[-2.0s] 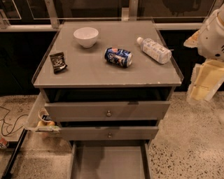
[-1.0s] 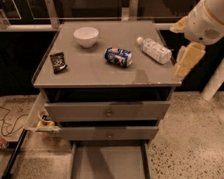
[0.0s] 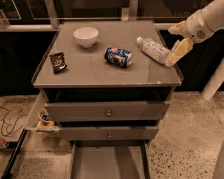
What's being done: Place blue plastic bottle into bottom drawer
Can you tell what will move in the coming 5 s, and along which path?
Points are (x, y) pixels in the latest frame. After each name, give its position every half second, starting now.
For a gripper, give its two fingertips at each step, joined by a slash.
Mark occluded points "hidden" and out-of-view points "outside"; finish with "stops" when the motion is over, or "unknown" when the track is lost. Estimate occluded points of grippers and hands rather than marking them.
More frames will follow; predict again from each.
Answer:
clear plastic bottle with blue label: (155, 50) (155, 50) (155, 50) (155, 50) (155, 50) (155, 50) (155, 50) (152, 50) (148, 50) (148, 51) (145, 51)
robot gripper with yellow fingers: (168, 64)/(169, 30) (164, 65)/(166, 31) (157, 65)/(163, 34) (155, 63)/(164, 35) (153, 60)/(165, 36) (151, 61)/(165, 37) (149, 63)/(162, 40) (150, 59)/(160, 43) (151, 56)/(157, 45) (151, 56)/(157, 45) (149, 56)/(154, 45)

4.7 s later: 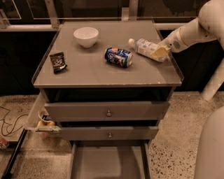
clear plastic bottle with blue label: (149, 50) (143, 52) (142, 49) (145, 45) (155, 49) (164, 62) (166, 85) (167, 103) (166, 114) (153, 125) (140, 136)
robot gripper with yellow fingers: (152, 55)/(157, 45) (148, 57)/(152, 46) (147, 55)/(151, 42) (151, 51)/(155, 38) (162, 56)/(166, 42) (171, 71)/(175, 55) (173, 96)/(178, 78) (174, 116)/(179, 98) (173, 127)/(177, 109) (158, 138)/(164, 121) (144, 149)/(150, 132)

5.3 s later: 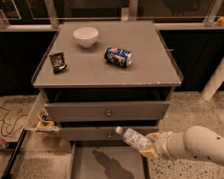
clear plastic bottle with blue label: (136, 139) (137, 144) (135, 143) (134, 143) (134, 142) (132, 144) (128, 149) (124, 155) (121, 158) (119, 162) (118, 163)
robot gripper with yellow fingers: (140, 151)/(146, 136) (140, 155)/(147, 141) (139, 155)/(145, 140) (138, 153)/(143, 139) (138, 152)/(142, 138) (136, 153)/(140, 139) (132, 157)/(135, 145) (130, 163)/(133, 150) (127, 166)/(129, 153) (125, 169)/(127, 156) (124, 170)/(126, 157)

